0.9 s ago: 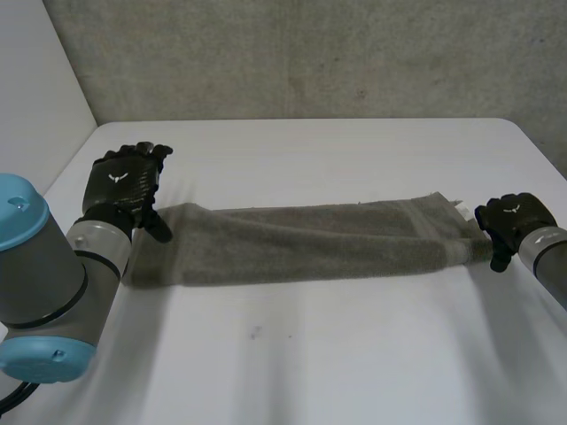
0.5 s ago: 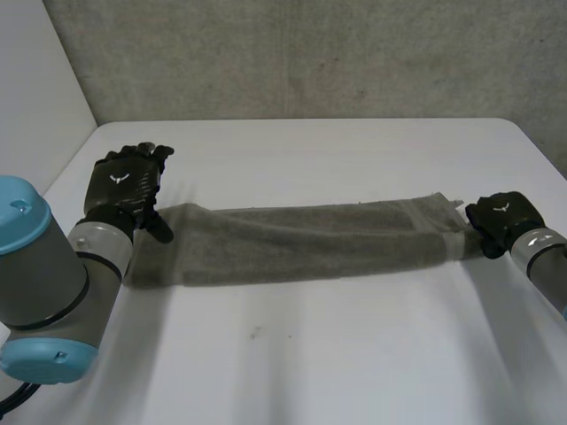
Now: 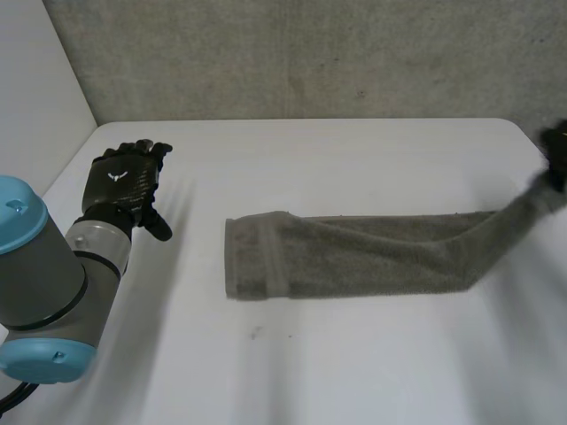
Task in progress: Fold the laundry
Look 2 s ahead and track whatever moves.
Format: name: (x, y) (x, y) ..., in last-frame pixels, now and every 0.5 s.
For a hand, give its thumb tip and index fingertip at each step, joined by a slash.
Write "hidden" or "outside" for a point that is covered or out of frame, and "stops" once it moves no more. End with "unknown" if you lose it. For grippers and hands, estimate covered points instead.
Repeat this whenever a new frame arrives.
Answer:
gray towel: (381, 251) (328, 252) (318, 252) (312, 252) (279, 252)
left hand: (167, 236)/(171, 148) (168, 237)/(172, 149) (216, 256)/(233, 167) (226, 264)/(245, 174) (199, 250)/(210, 160)
right hand: (559, 188)/(549, 159) (295, 272)/(273, 246) (356, 285)/(338, 251) (374, 270)/(366, 231) (239, 292)/(214, 250)

